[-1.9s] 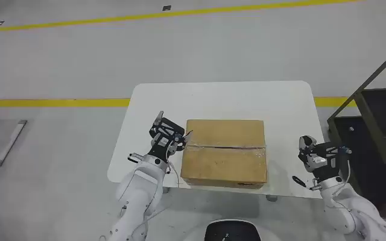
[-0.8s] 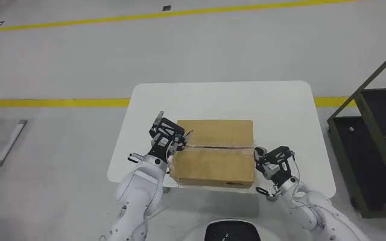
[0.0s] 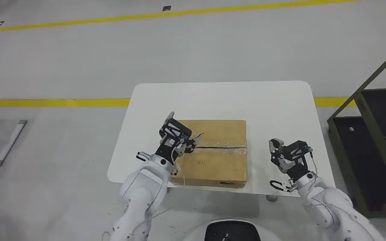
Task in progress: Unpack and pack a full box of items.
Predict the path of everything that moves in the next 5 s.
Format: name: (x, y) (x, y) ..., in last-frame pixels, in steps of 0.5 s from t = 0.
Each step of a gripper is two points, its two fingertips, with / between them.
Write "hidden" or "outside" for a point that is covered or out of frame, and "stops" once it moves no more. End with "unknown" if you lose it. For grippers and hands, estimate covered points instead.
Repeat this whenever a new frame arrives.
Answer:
clear packing tape strip: (207, 148) (207, 148) (207, 148) (207, 148) (207, 148) (207, 148) (207, 148) (204, 147) (196, 142) (175, 133) (147, 134)
robot's left gripper: (170, 113)/(205, 137) (211, 121)/(237, 155) (214, 121)/(239, 156) (231, 133)/(255, 168) (231, 137)/(252, 161) (226, 138)/(248, 160) (228, 140)/(242, 154) (231, 144)/(232, 144) (225, 127)/(225, 127) (176, 107)/(177, 107) (127, 104)/(128, 104)
robot's right gripper: (268, 141)/(268, 140) (289, 140)/(289, 140) (287, 145)/(287, 145) (289, 145)/(289, 145) (293, 147)/(294, 147) (293, 150)/(293, 150) (294, 150)/(294, 150) (293, 148)/(293, 148) (288, 136)/(289, 136) (254, 136)/(255, 136) (242, 142)/(242, 142)

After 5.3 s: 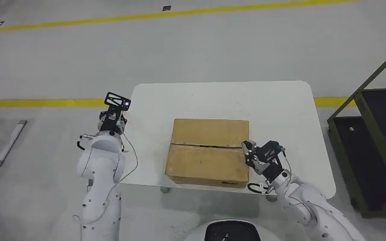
clear packing tape strip: (130, 135) (125, 139) hidden (159, 149) stops
robot's left gripper: (117, 107)/(117, 107) (96, 119)/(117, 125) (97, 120)/(134, 132) (186, 118)/(212, 147) (206, 124)/(222, 156) (204, 119)/(216, 151) (201, 111)/(213, 141) (218, 126)/(220, 131) (225, 128)/(225, 129) (210, 85)/(219, 114) (204, 82)/(214, 112)
robot's right gripper: (240, 143)/(240, 143) (240, 143)/(241, 143) (247, 139)/(247, 139) (282, 133)/(282, 133) (293, 137)/(293, 137) (293, 140)/(293, 140) (291, 141)/(292, 141) (288, 142)/(289, 142) (291, 141)/(291, 141) (295, 141)/(296, 141) (298, 143)/(298, 143)

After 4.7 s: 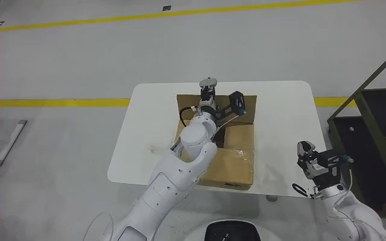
robot's left gripper: (209, 78)/(216, 108) (204, 83)/(212, 113) (202, 85)/(217, 113) (183, 114)/(213, 141) (167, 130)/(202, 152) (167, 130)/(202, 152) (166, 130)/(202, 151) (159, 129)/(196, 149) stops
robot's right gripper: (297, 142)/(297, 142) (298, 144)/(299, 144) (301, 141)/(301, 141) (286, 141)/(286, 141) (279, 143)/(279, 143) (263, 132)/(263, 132) (268, 128)/(268, 128) (262, 138)/(262, 137) (263, 145)/(267, 142) (260, 150)/(274, 136) (251, 153)/(263, 141)

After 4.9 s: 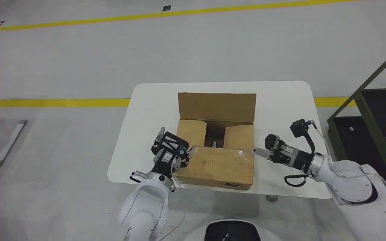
robot's left gripper: (159, 129)/(196, 149) (155, 127)/(193, 146) (155, 127)/(193, 147) (155, 127)/(193, 147) (156, 126)/(193, 146) (162, 122)/(196, 147) (171, 118)/(200, 146) (177, 124)/(203, 155) (188, 132)/(209, 167) (181, 133)/(203, 168) (185, 130)/(207, 165)
robot's right gripper: (254, 152)/(266, 140) (243, 153)/(250, 147) (244, 155)/(253, 147) (244, 158)/(248, 152) (246, 160)/(246, 160) (246, 160)/(246, 160) (248, 164)/(249, 163) (252, 164)/(260, 145) (249, 154)/(249, 154) (239, 185)/(239, 184) (244, 160)/(244, 159)

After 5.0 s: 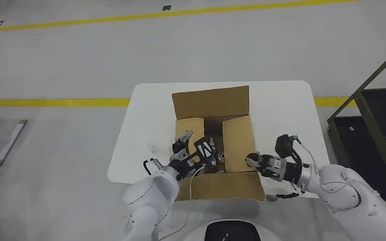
brown cardboard box: (215, 145) (212, 148) (209, 151) (209, 151) (209, 151) (216, 151) (227, 151) (223, 151) stops
white spray bottle: (212, 152) (210, 154) (209, 155) (209, 155) (209, 155) (214, 155) (223, 155) (220, 154) stops
small tape roll: (223, 157) hidden hidden hidden (218, 161) (223, 162) (232, 162) stops
robot's left gripper: (185, 130)/(207, 165) (185, 130)/(207, 165) (185, 130)/(207, 165) (188, 131)/(207, 162) (180, 133)/(194, 154) (190, 138)/(190, 138) (189, 133)/(190, 134) (151, 116)/(182, 137) (142, 119)/(167, 143) (146, 126)/(170, 148) (155, 122)/(183, 146)
robot's right gripper: (244, 160)/(244, 159) (260, 146)/(260, 146) (248, 160)/(248, 160) (262, 149)/(262, 149) (262, 149)/(262, 148) (262, 146)/(262, 146) (265, 137)/(265, 137) (256, 142)/(256, 142) (253, 147)/(254, 147) (270, 134)/(270, 134) (266, 143)/(266, 143)

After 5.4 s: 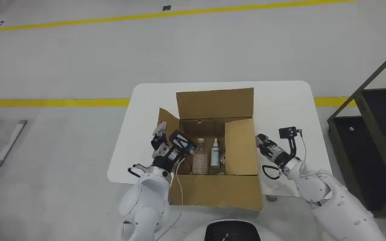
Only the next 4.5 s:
robot's left gripper: (160, 123)/(191, 147) (187, 124)/(224, 149) (204, 128)/(239, 154) (209, 145)/(240, 154) (211, 152)/(239, 150) (217, 158)/(242, 154) (223, 157)/(246, 149) (230, 158)/(254, 152) (247, 153)/(273, 152) (267, 161)/(300, 171)
robot's right gripper: (253, 137)/(254, 137) (272, 132)/(272, 132) (283, 133)/(284, 133) (282, 137)/(283, 137) (276, 142)/(276, 142) (265, 147)/(266, 147) (256, 152)/(256, 152) (255, 152)/(255, 152) (279, 134)/(289, 133) (307, 127)/(315, 130)

